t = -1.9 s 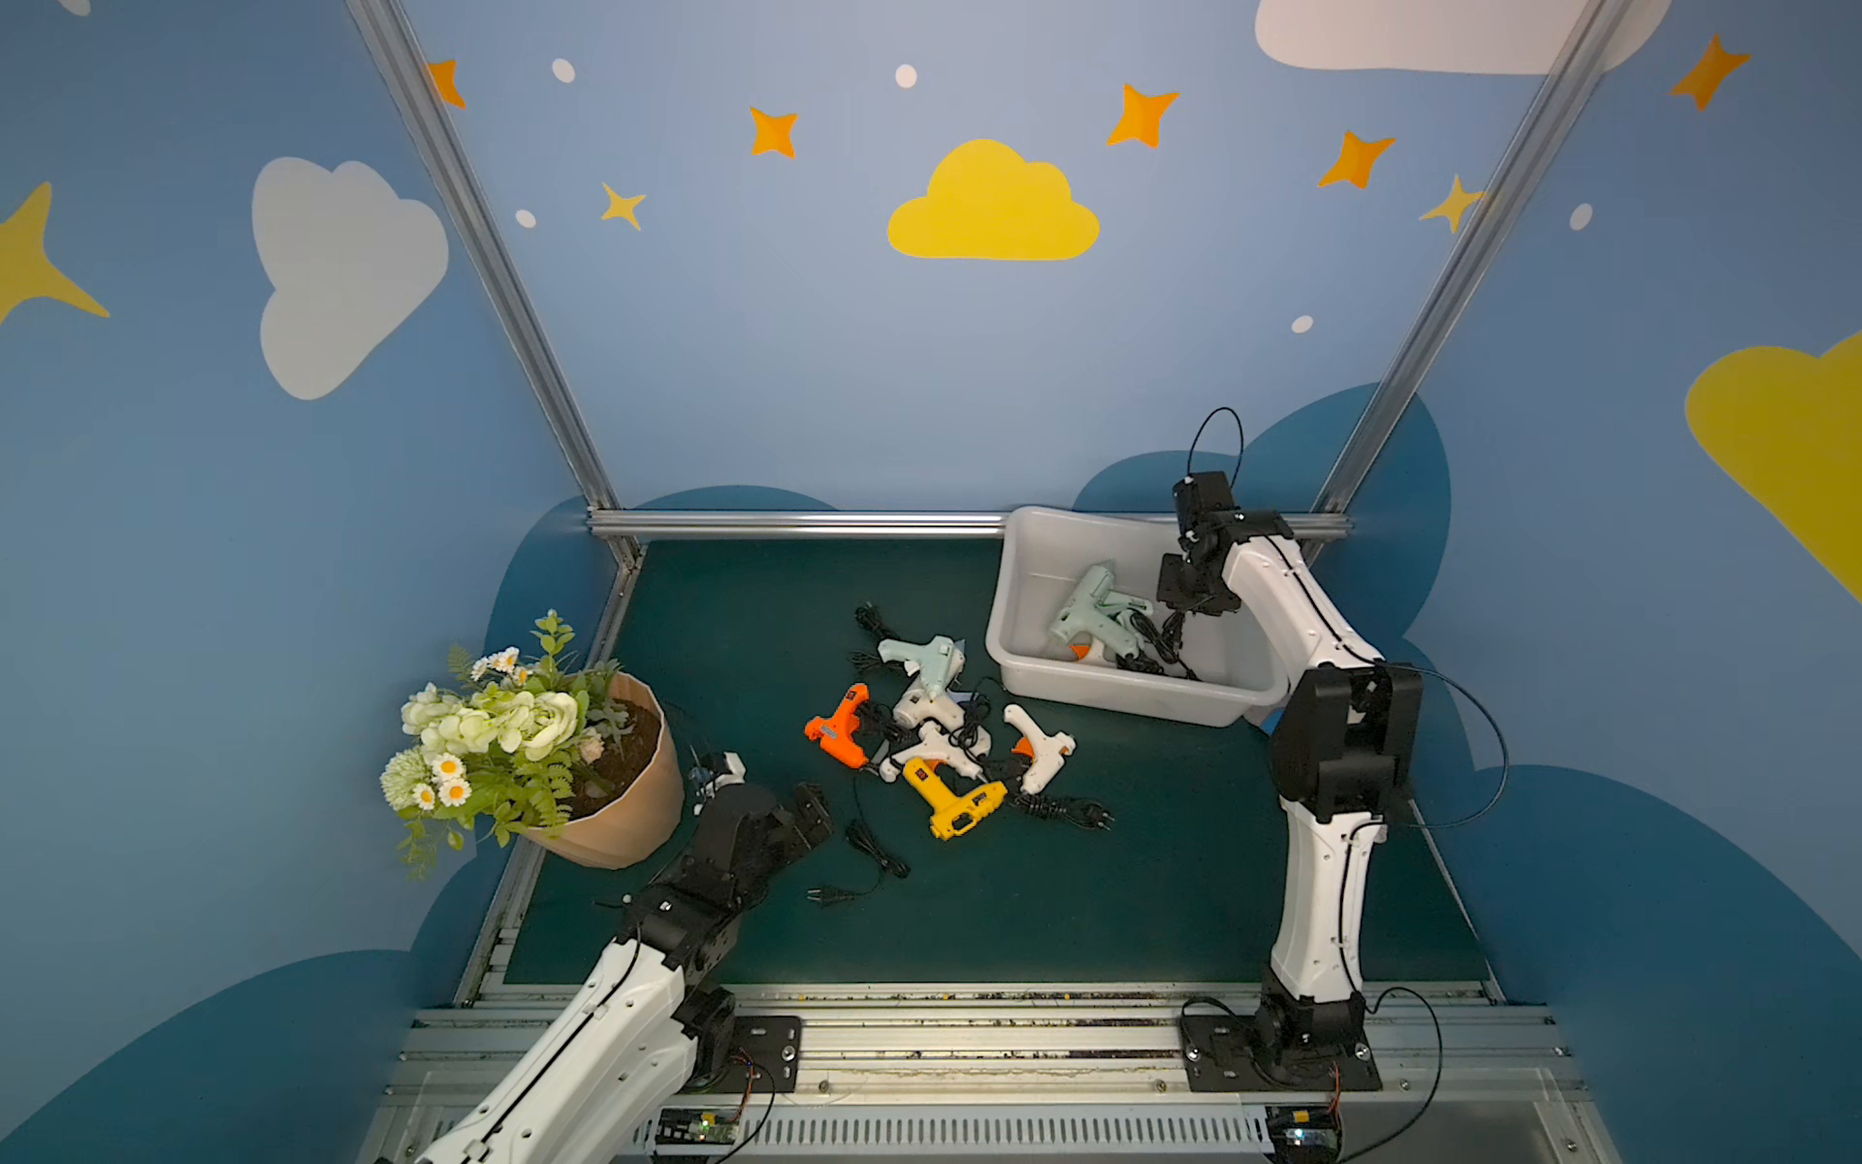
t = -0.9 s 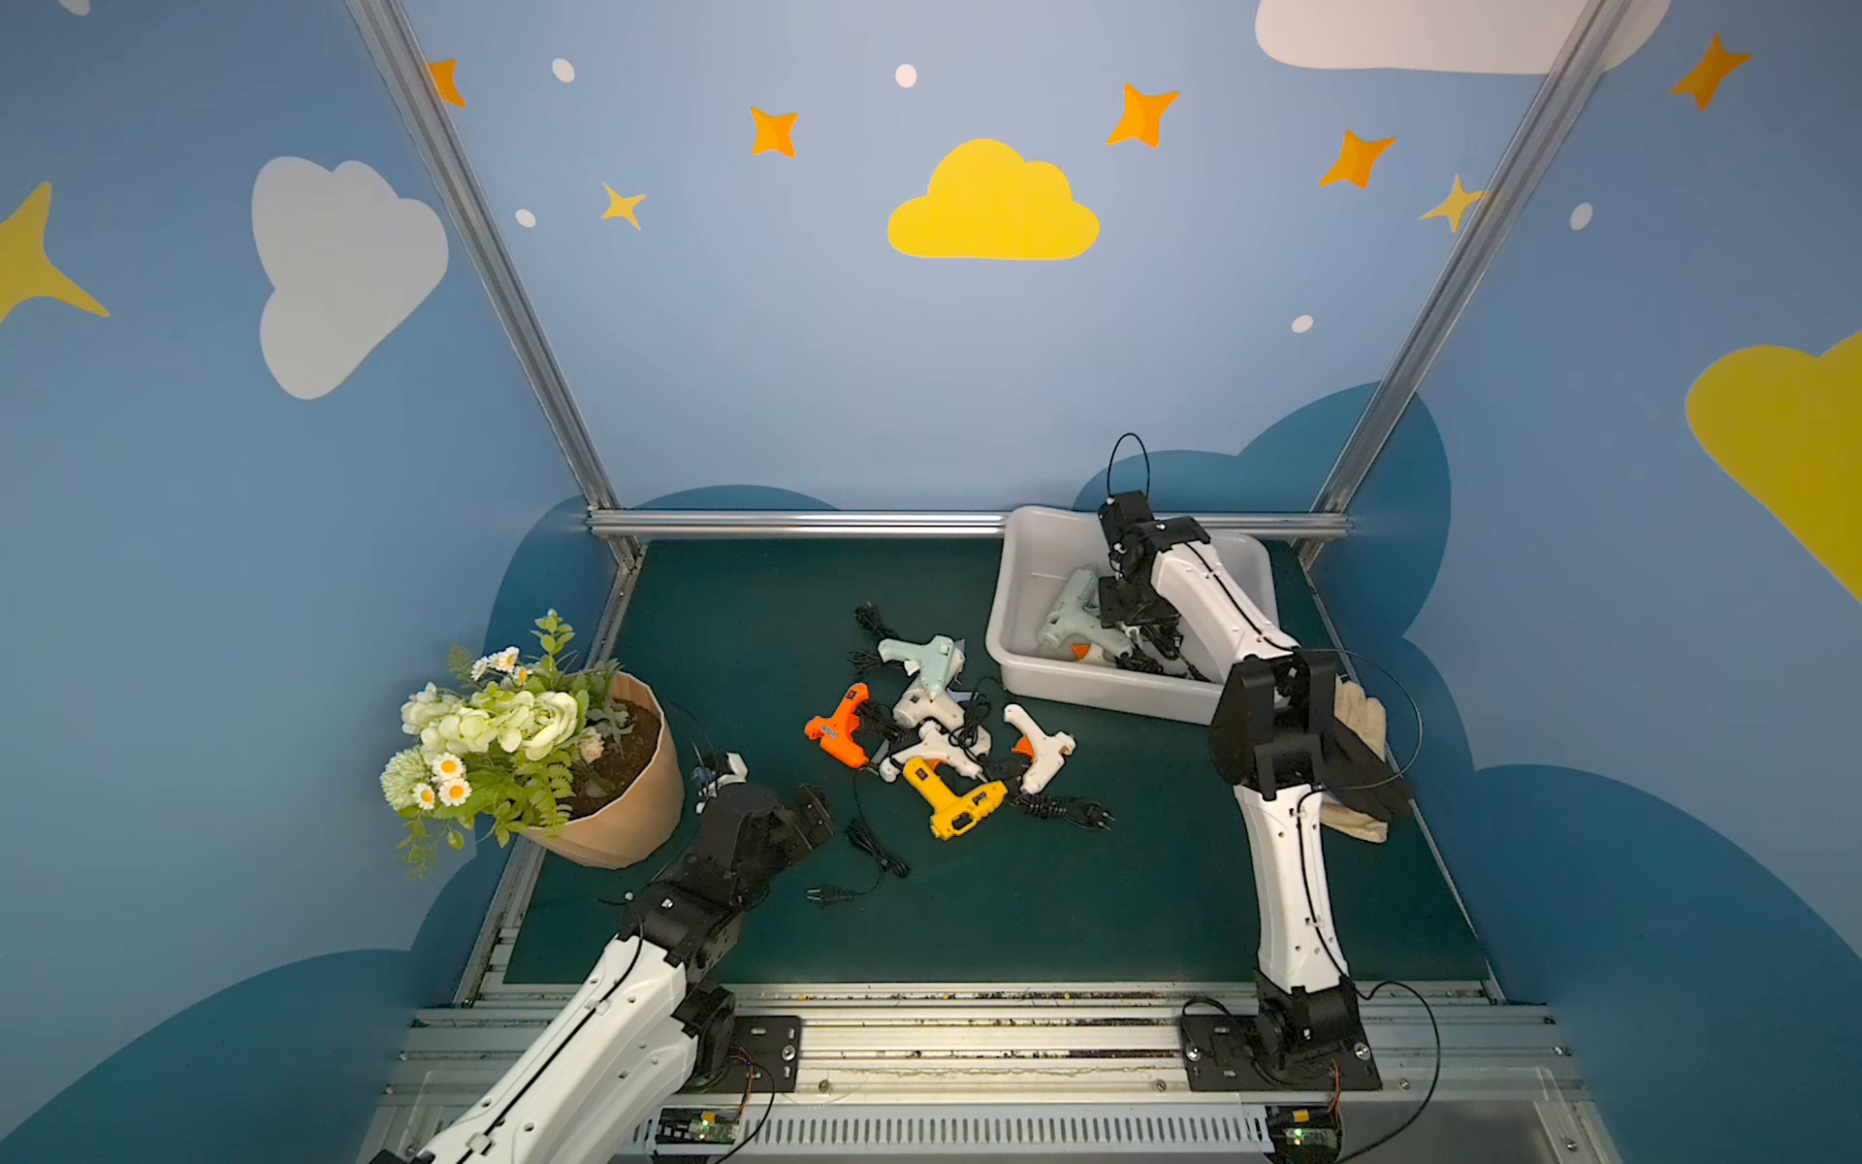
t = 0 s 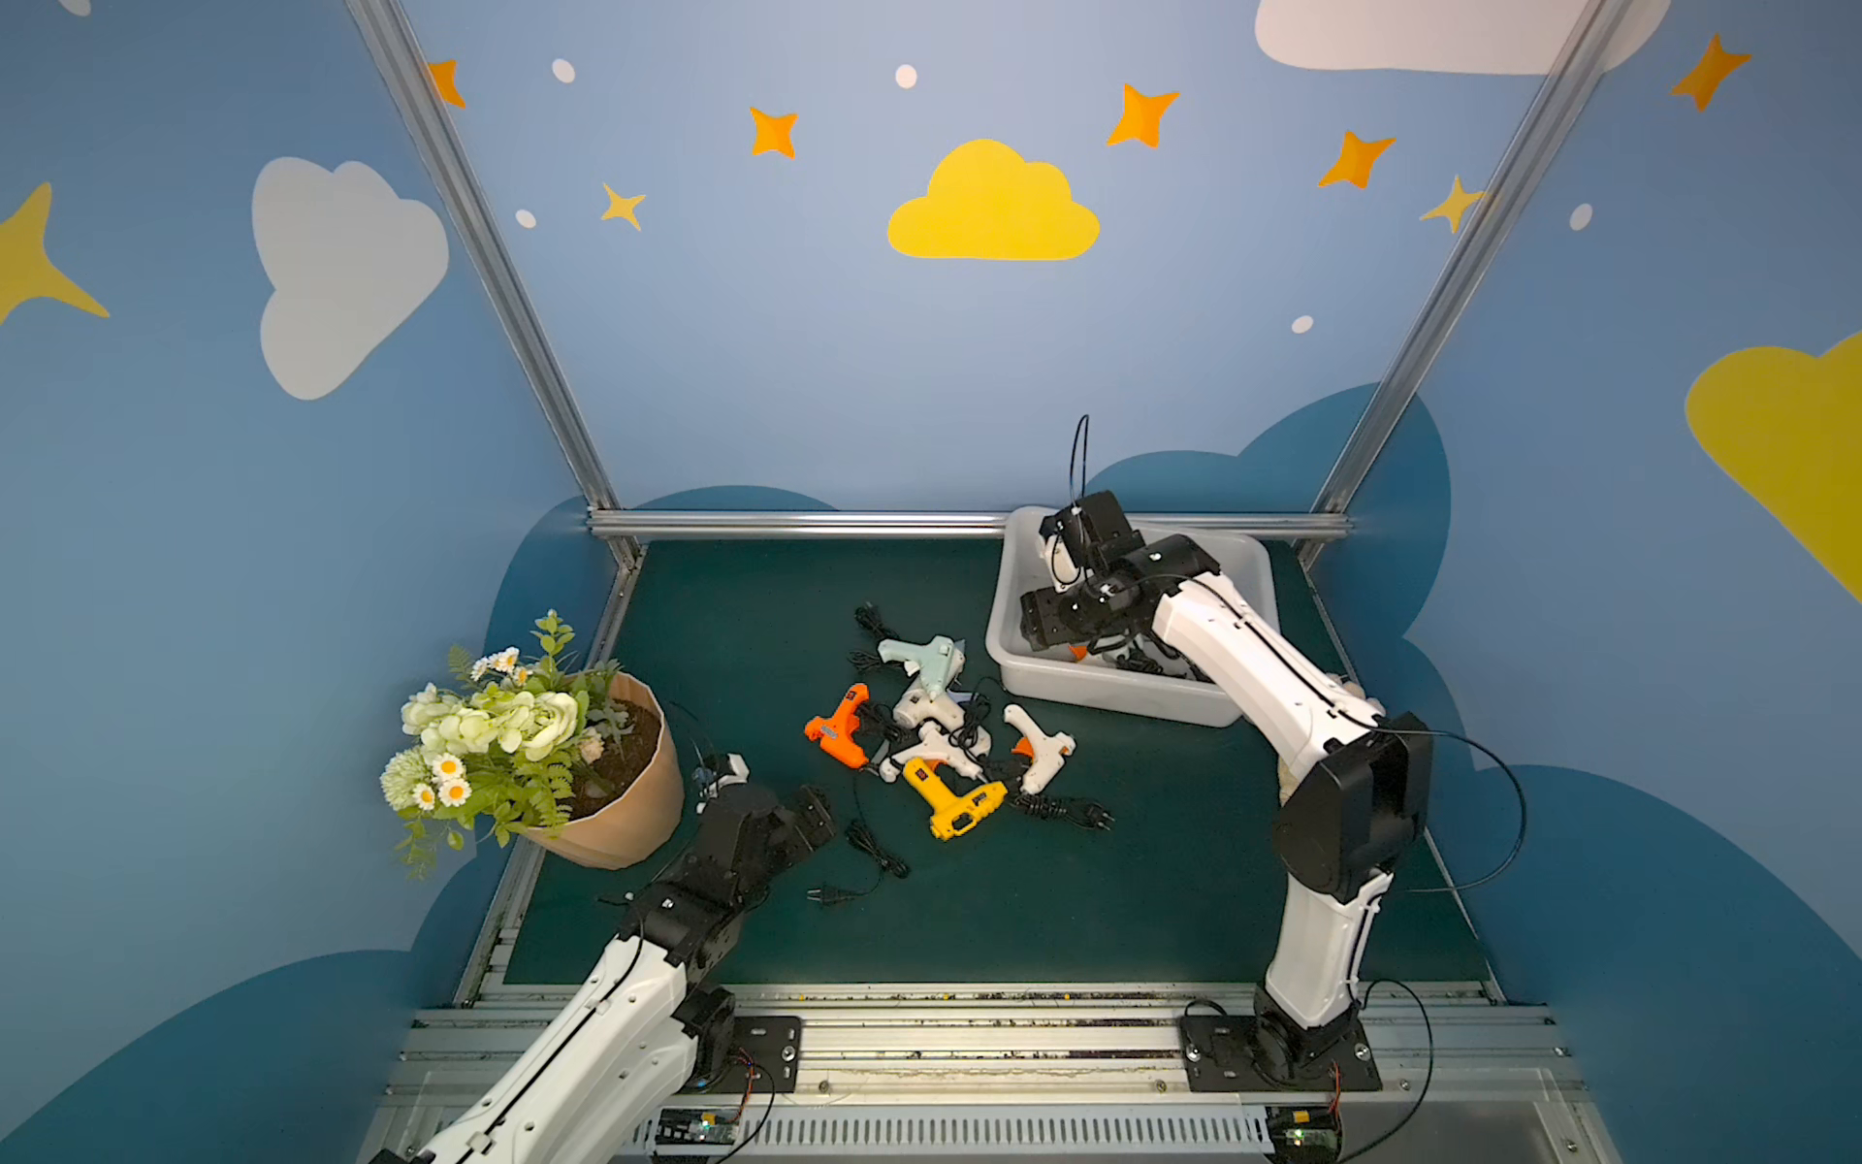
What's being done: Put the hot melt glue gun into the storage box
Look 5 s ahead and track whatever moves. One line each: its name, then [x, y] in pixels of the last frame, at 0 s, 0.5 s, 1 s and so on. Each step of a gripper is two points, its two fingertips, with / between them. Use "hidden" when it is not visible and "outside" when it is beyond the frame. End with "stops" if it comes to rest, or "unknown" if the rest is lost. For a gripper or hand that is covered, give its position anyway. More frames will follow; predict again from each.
mint green glue gun: [928, 663] [928, 663] [928, 663] [928, 663] [928, 663] [919, 663] [909, 636] [916, 570] [1089, 560] [1203, 577] [1225, 602]
right gripper: [1024, 597]/[1033, 646] [942, 633]/[958, 680] [912, 644]/[931, 687] [902, 646]/[922, 687] [911, 655]/[922, 687] [916, 661]/[922, 681] [912, 635]/[920, 656] [931, 579]/[937, 602] [1095, 571]/[1095, 594] [1203, 583]/[1196, 605] [1222, 605]/[1213, 626]

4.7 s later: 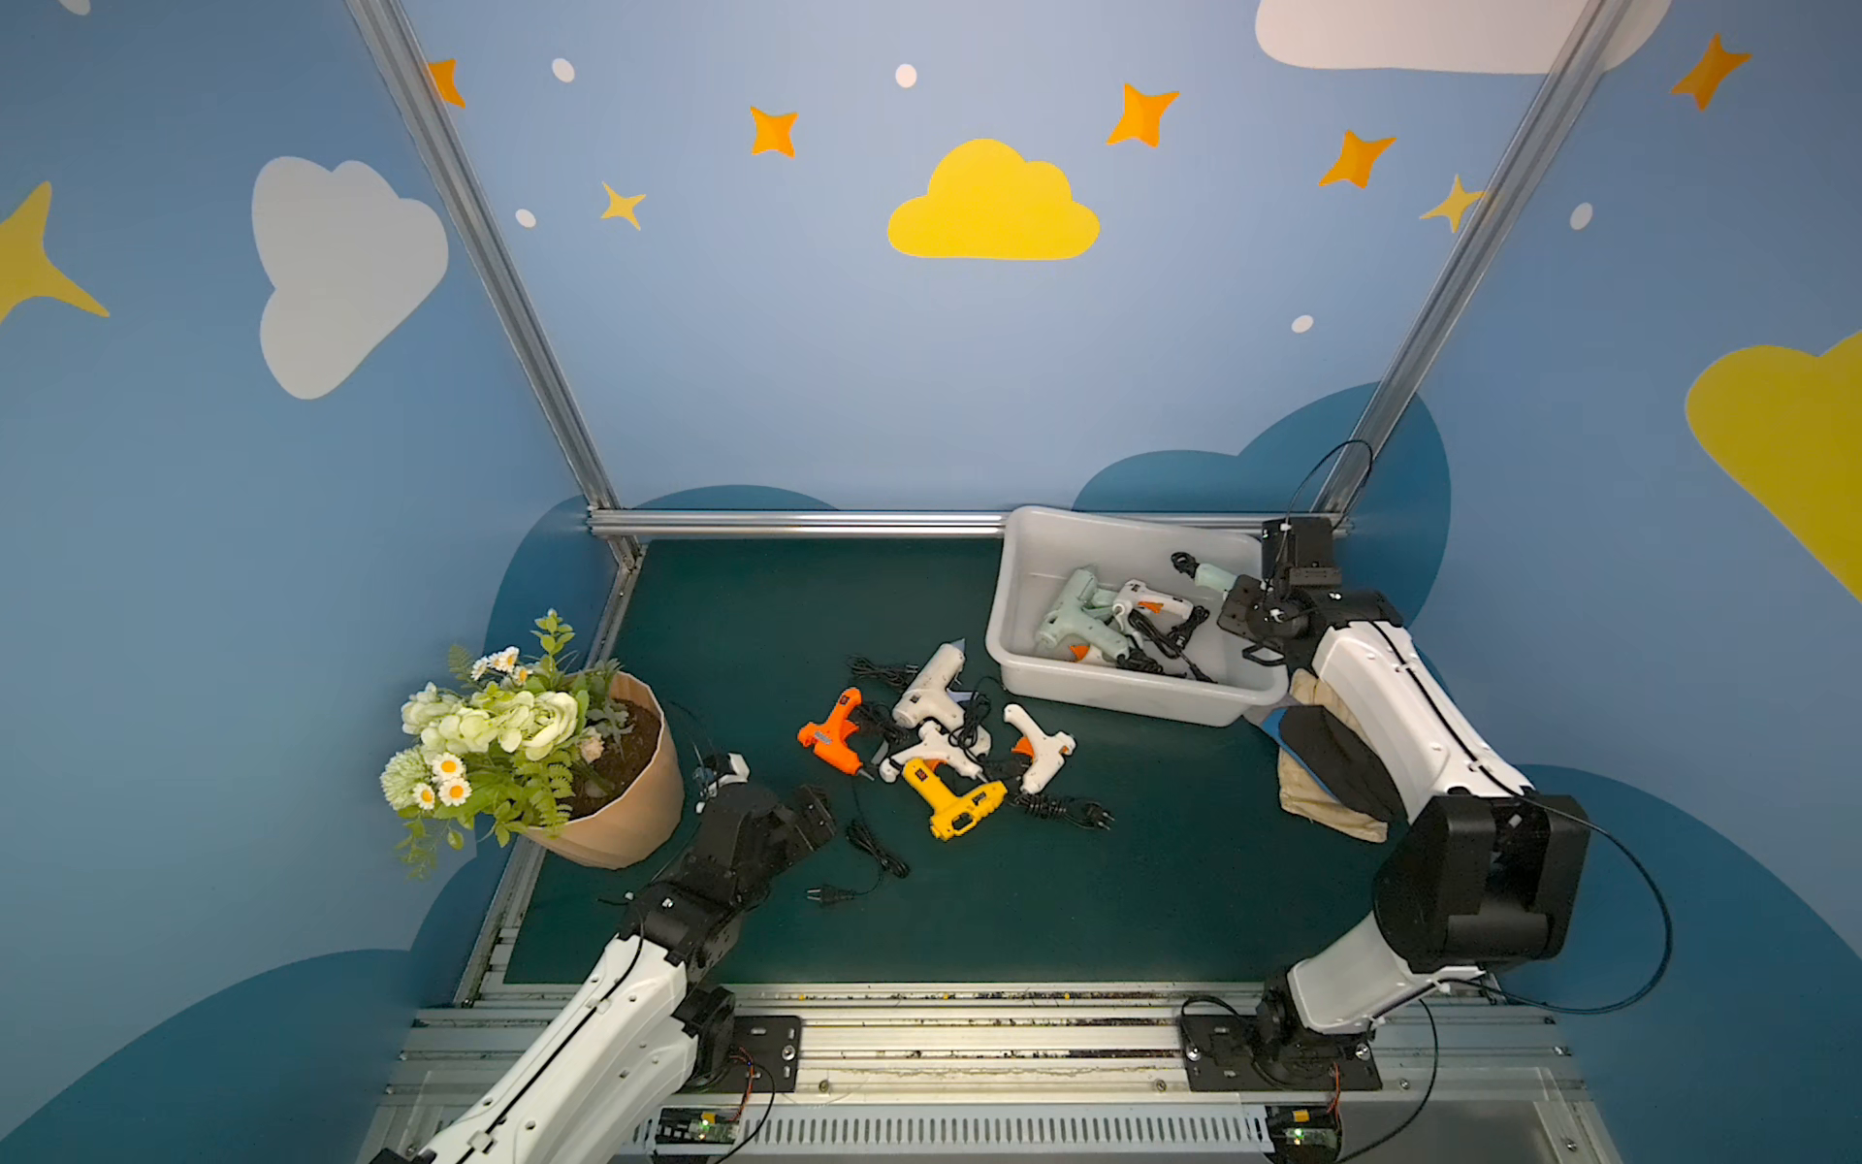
mint green glue gun: [1234, 591] [1216, 606] [1198, 617] [1192, 629] [1190, 636] [1190, 637] hidden [1190, 637] stops
left gripper: [809, 789]/[832, 832] [810, 786]/[832, 831] [812, 783]/[832, 828] [815, 781]/[833, 824] [822, 775]/[835, 819] [833, 771]/[842, 818] [839, 771]/[847, 820] [845, 764]/[850, 811] [855, 734]/[857, 779] [857, 720]/[854, 761] [837, 731]/[833, 761]
right gripper: [1231, 594]/[1222, 614] [1214, 606]/[1205, 626] [1197, 614]/[1189, 633] [1183, 618]/[1177, 643] [1167, 605]/[1161, 643] [1136, 588]/[1131, 638] [1080, 674]/[1083, 727] [1027, 745]/[1029, 800] stops

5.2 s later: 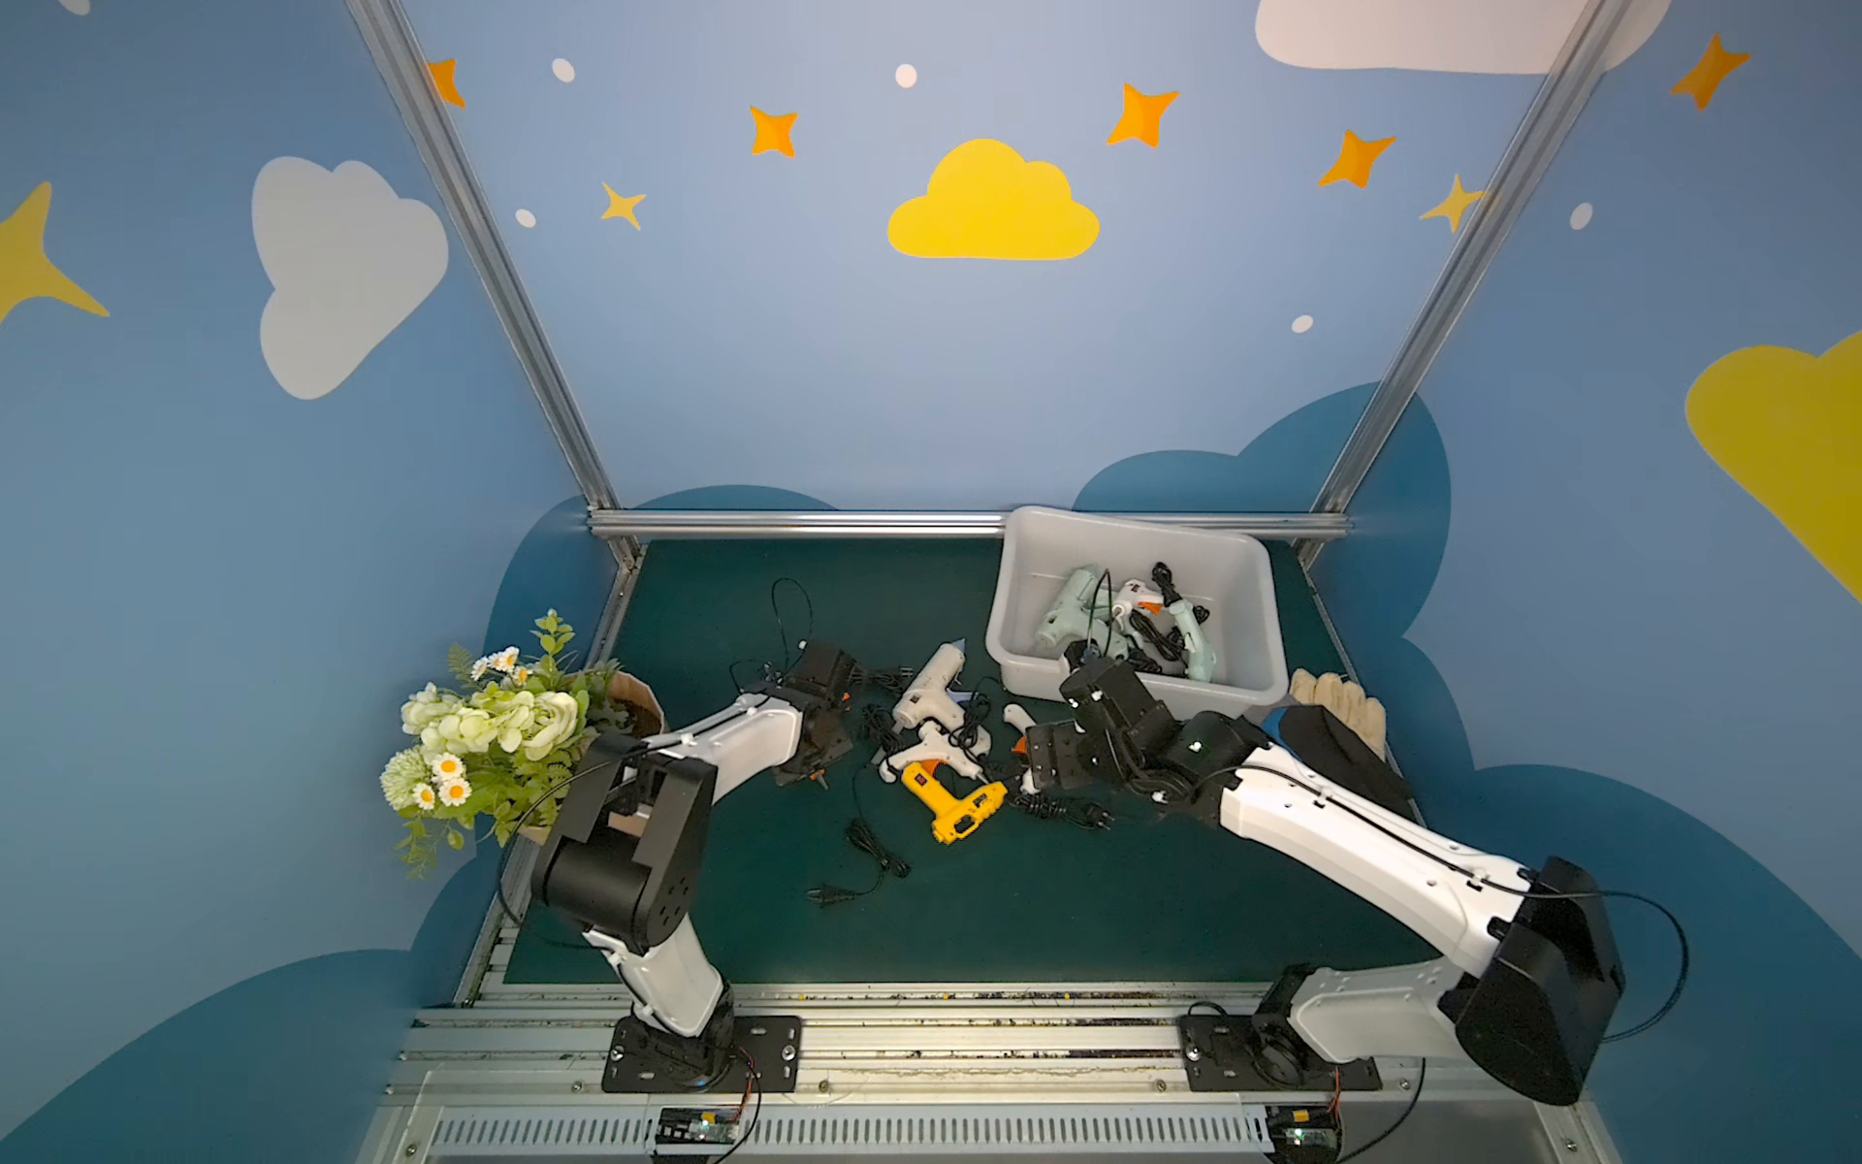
orange glue gun: [812, 742] [841, 669] [898, 672] [956, 701] [978, 707] [979, 702] [986, 686] [1052, 595] [1082, 566] [1069, 586] [1057, 604]
left gripper: [826, 736]/[823, 760] [826, 676]/[836, 693] [870, 685]/[883, 700] [923, 712]/[935, 727] [943, 715]/[954, 730] [944, 712]/[956, 727] [943, 710]/[956, 732] [904, 717]/[915, 768] [879, 737]/[883, 786] [869, 745]/[872, 792] [862, 748]/[866, 796]
right gripper: [1033, 730]/[1036, 786] [1024, 718]/[1027, 773] [1014, 694]/[1026, 742] [997, 679]/[1018, 716] [984, 684]/[1006, 713] [985, 687]/[1001, 710] [992, 680]/[1004, 696] [1056, 595]/[1068, 607] [1083, 566]/[1095, 580] [1070, 584]/[1082, 599] [1066, 591]/[1078, 614]

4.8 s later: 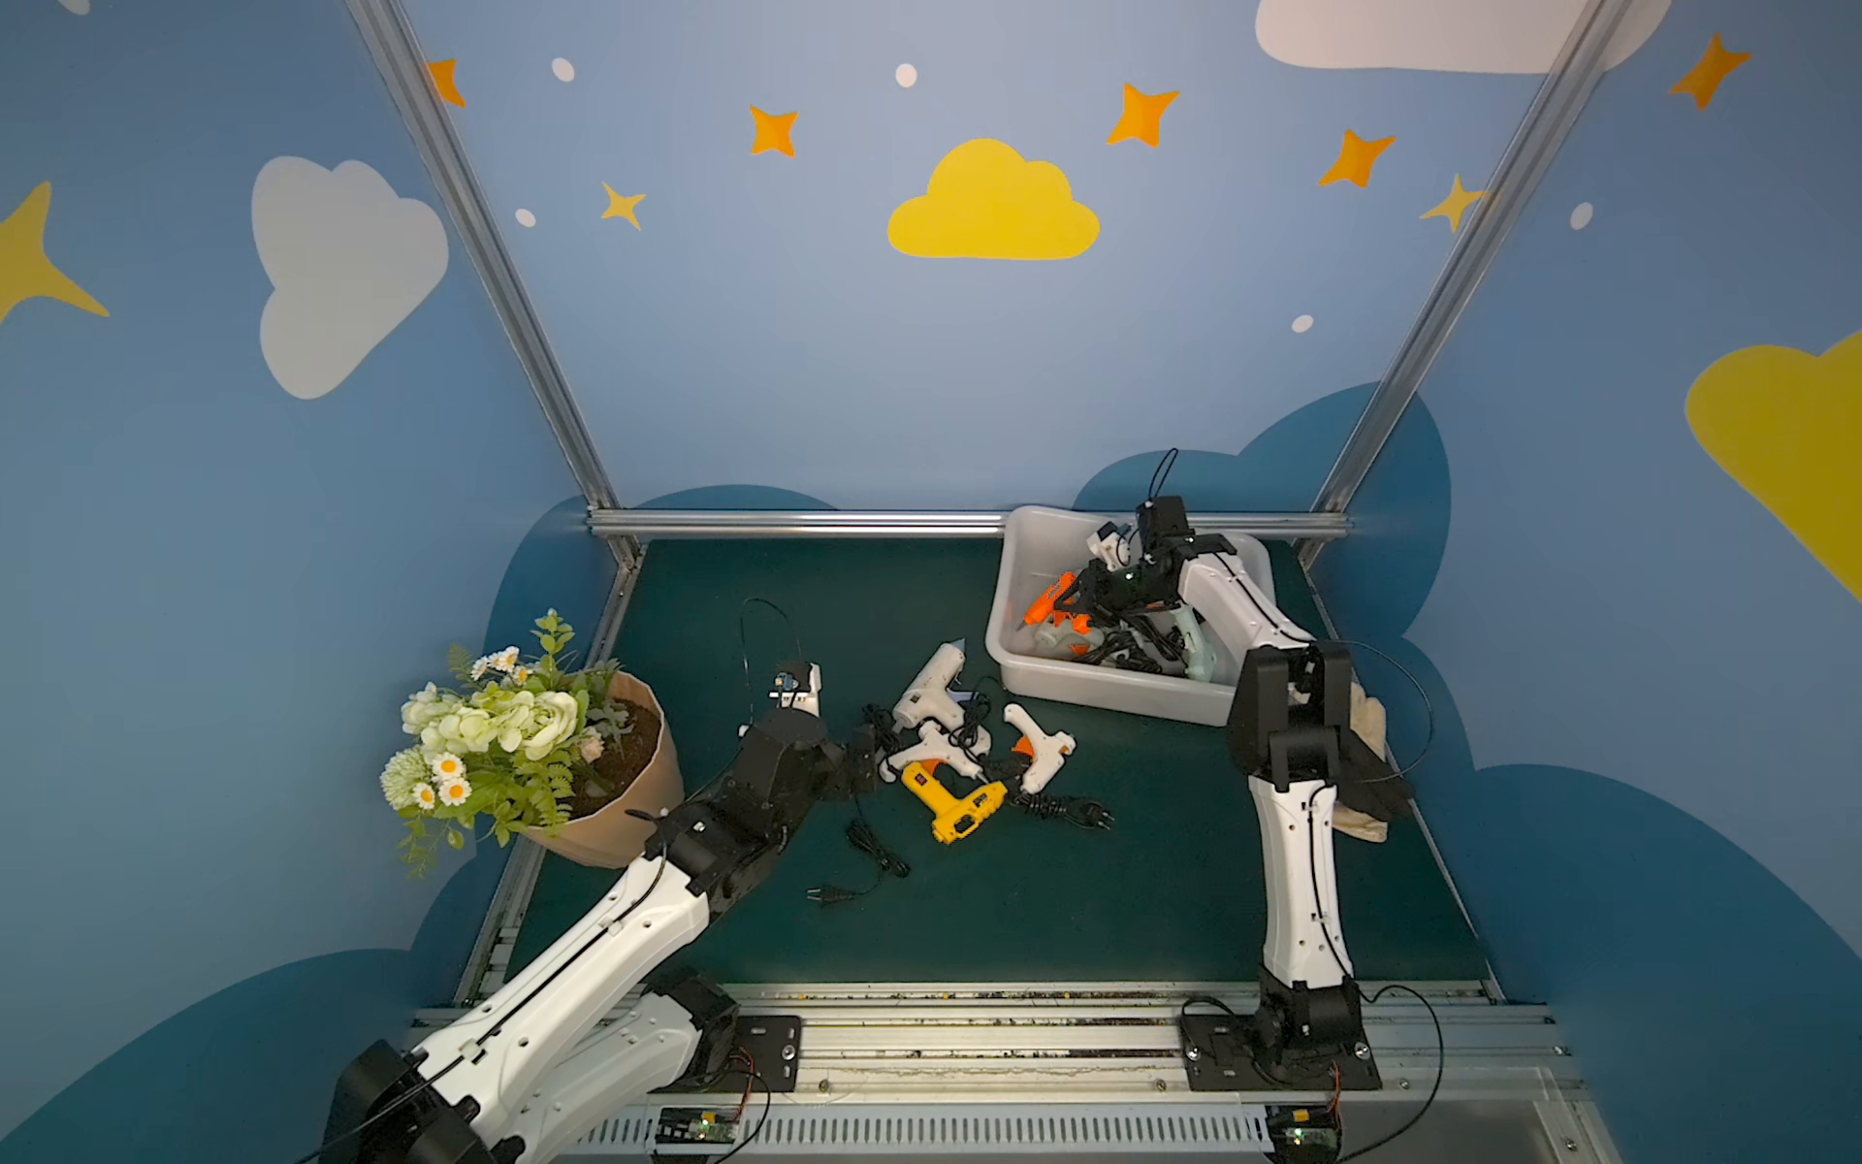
yellow glue gun: [954, 803] [954, 803] [954, 803] [954, 803] [954, 803] [955, 803] [962, 790] [1003, 722] [1096, 630] [1172, 599] [1188, 619]
left gripper: [864, 748]/[867, 794] [858, 748]/[864, 797] [838, 748]/[849, 797] [820, 755]/[836, 801] [807, 760]/[824, 804] stops
right gripper: [1059, 599]/[1071, 614] [1076, 579]/[1088, 614] [1056, 597]/[1068, 640] [944, 729]/[977, 773] [893, 780]/[932, 814] [905, 783]/[936, 807] [919, 771]/[936, 789] [967, 698]/[982, 718] [1070, 601]/[1080, 622] [1154, 566]/[1163, 586] [1173, 583]/[1183, 600]

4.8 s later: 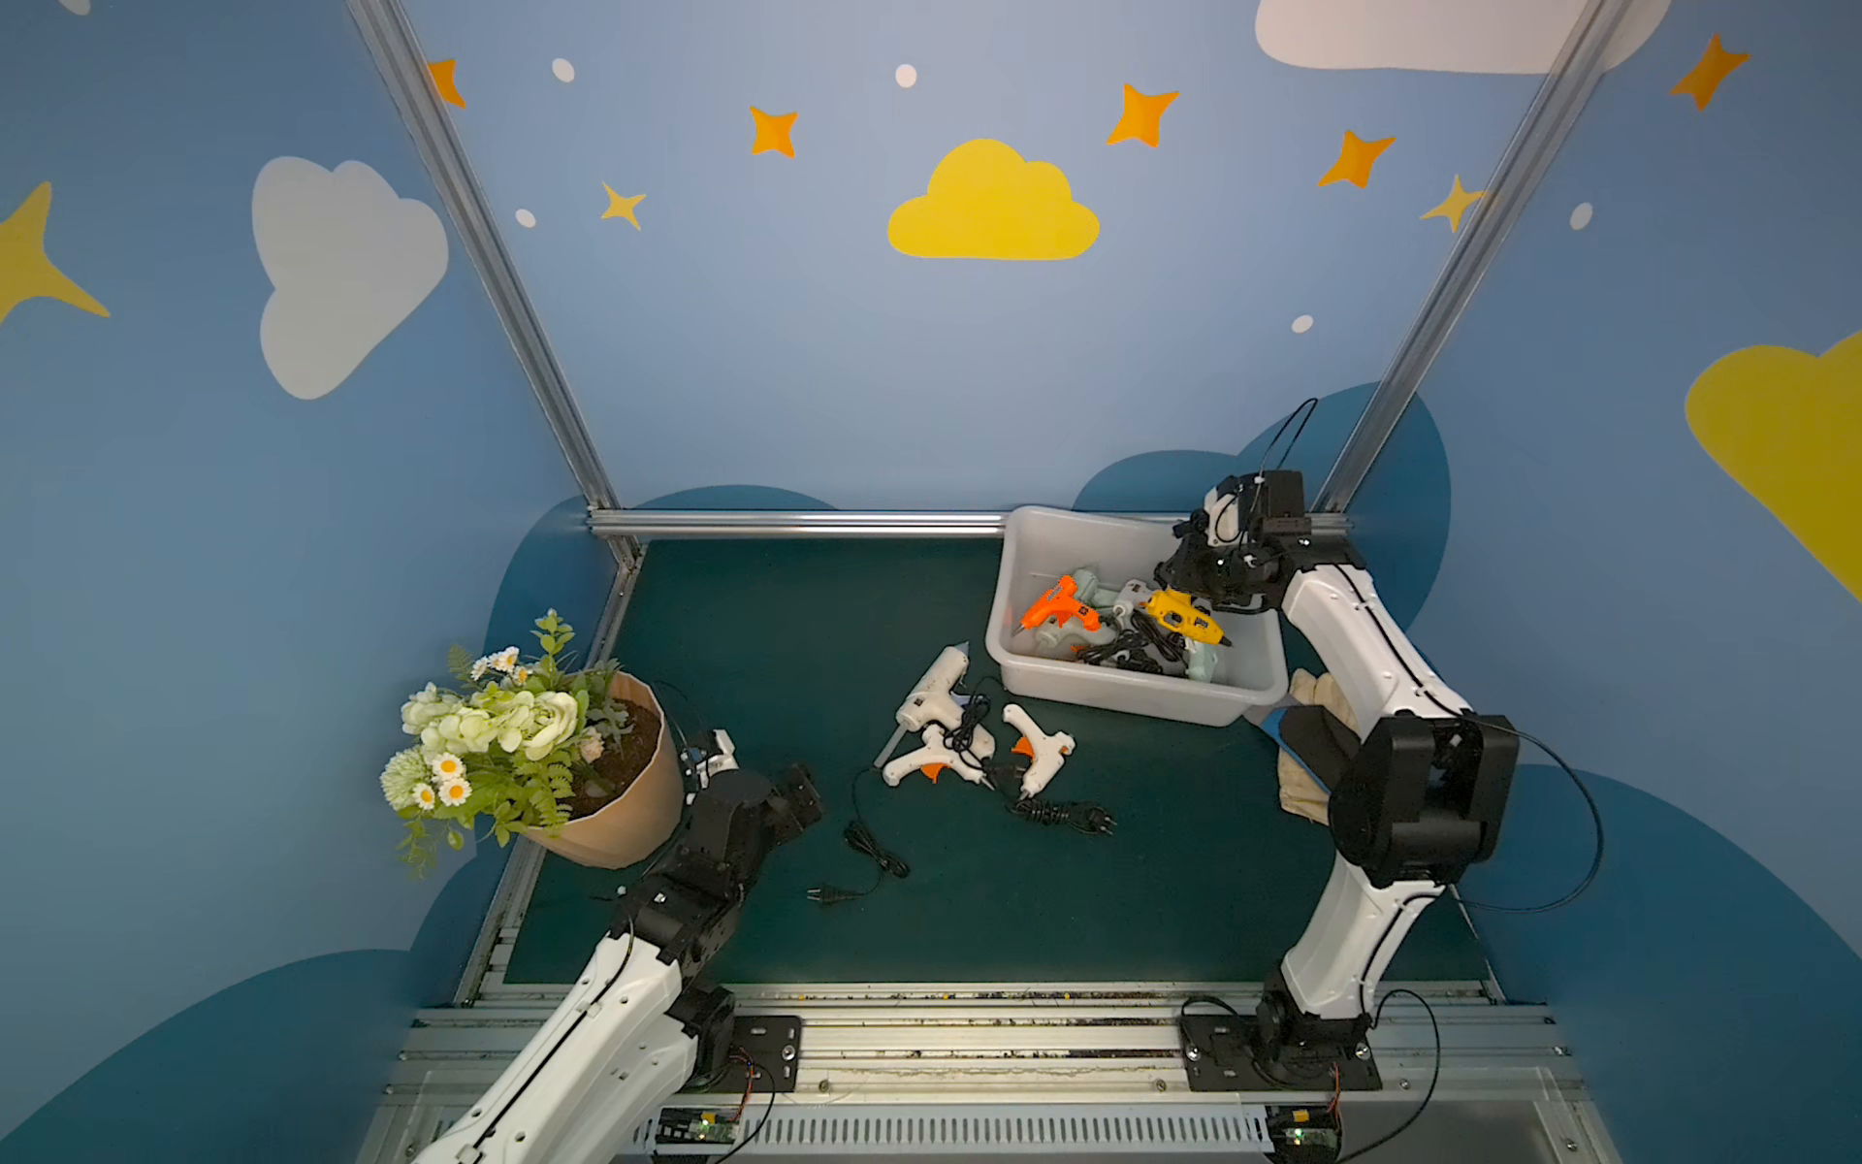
yellow glue gun: [1184, 608] [1194, 635] [1189, 652] stops
small white glue gun with orange trigger: [1039, 748] [1039, 748] [1039, 748] [1039, 748] [1039, 748] [1039, 748] [1039, 748] [1051, 741] [1052, 736] [1036, 733] [1014, 709]
right gripper: [1167, 573]/[1175, 591] [1184, 598]/[1195, 615] [1180, 600]/[1203, 631] [1164, 572]/[1186, 616] [1089, 656]/[1098, 706] [1030, 717]/[1035, 766] [1015, 736]/[1023, 776] [1031, 744]/[1038, 772] [1042, 741]/[1047, 765] [1034, 739]/[1042, 761] [1027, 722]/[1036, 742]

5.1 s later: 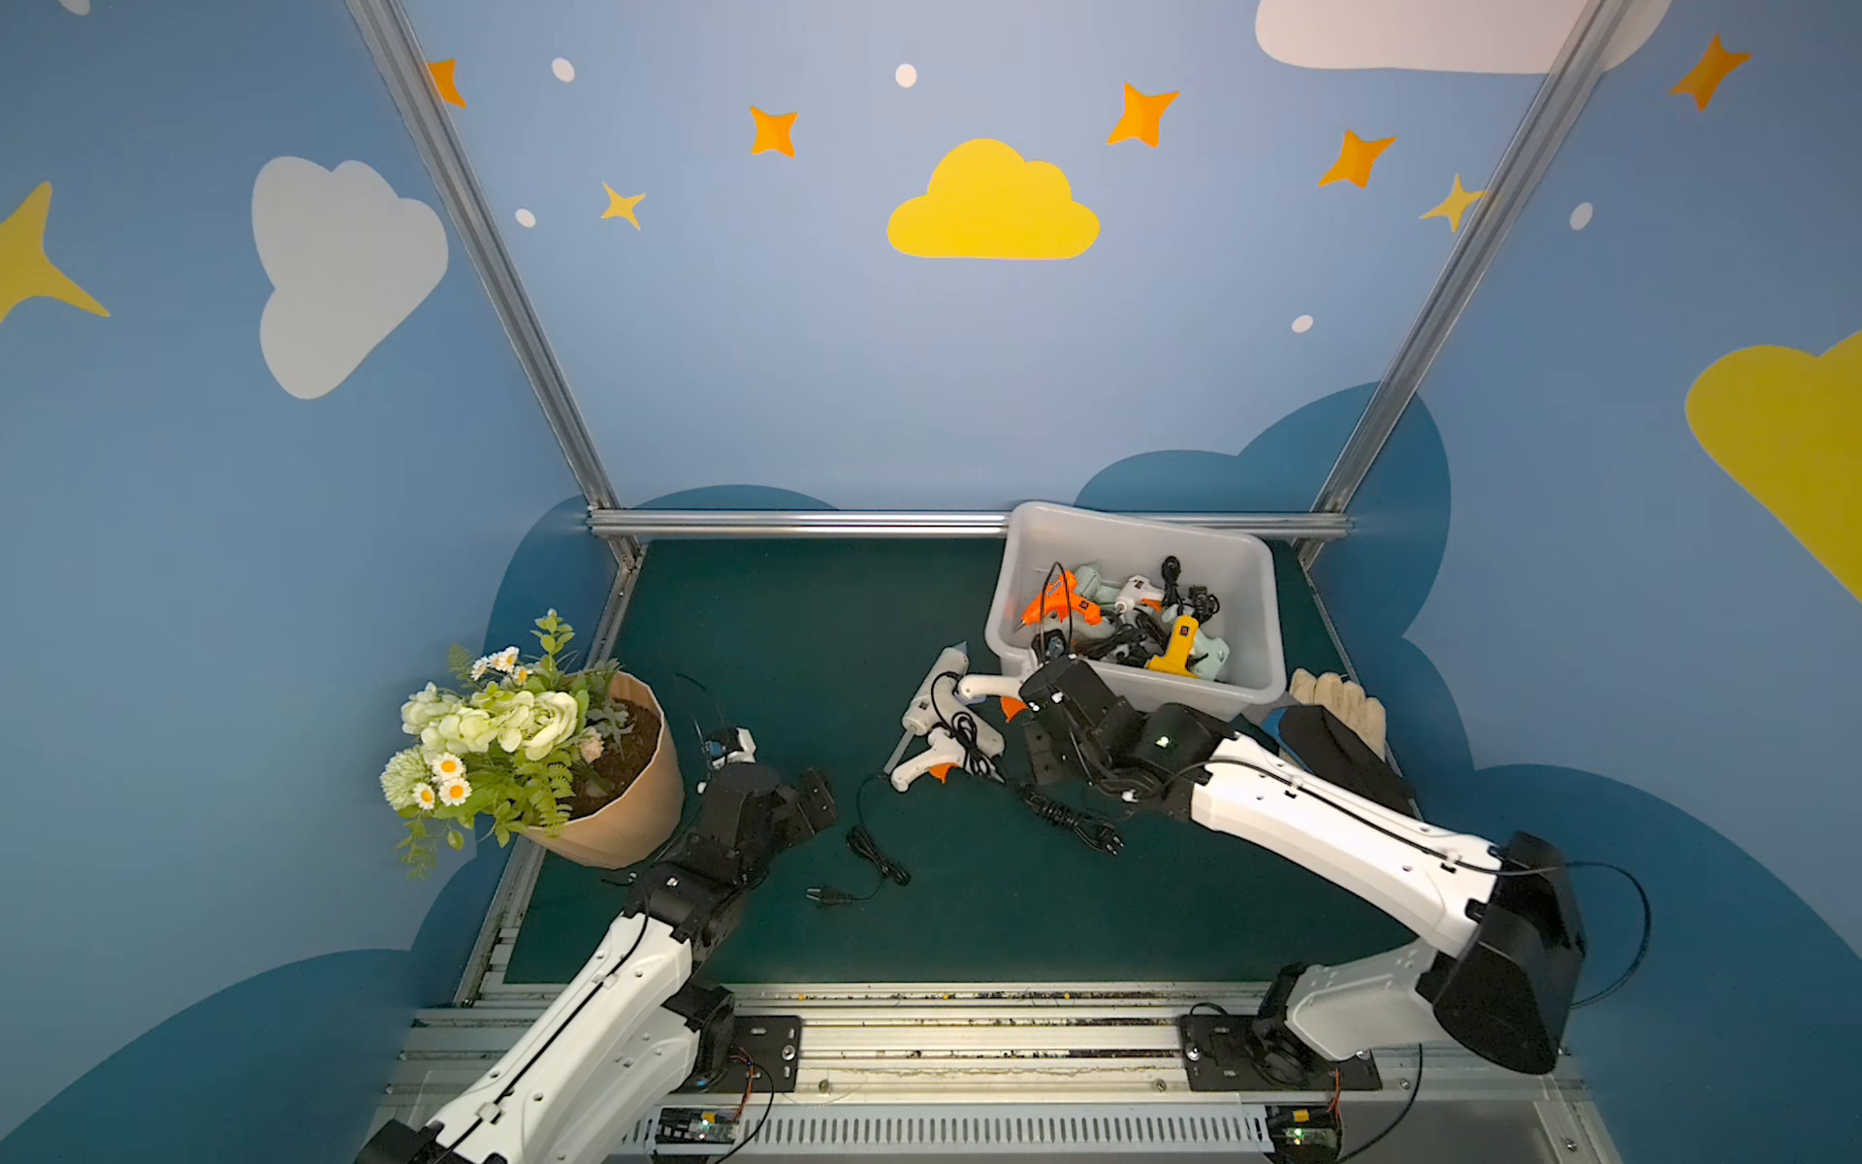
small white glue gun with orange trigger: [1010, 698] [1065, 608] [1187, 495] [1185, 495] [1172, 541] [1150, 583] [1136, 600] stops
left gripper: [820, 774]/[835, 821] [820, 774]/[835, 821] [820, 774]/[835, 821] [820, 774]/[835, 821] [825, 774]/[837, 821] [829, 774]/[840, 821] [829, 774]/[841, 821] [837, 777]/[847, 824] [849, 782]/[857, 831] [862, 788]/[868, 837] [871, 793]/[875, 843]
right gripper: [1027, 713]/[1036, 733] [1082, 629]/[1097, 637] [1190, 521]/[1205, 530] [1183, 516]/[1195, 527] [1172, 552]/[1181, 566] [1152, 589]/[1158, 606] [1153, 580]/[1159, 613] [1129, 605]/[1135, 649] [1085, 658]/[1093, 707] [1042, 711]/[1050, 765] [977, 743]/[993, 791]

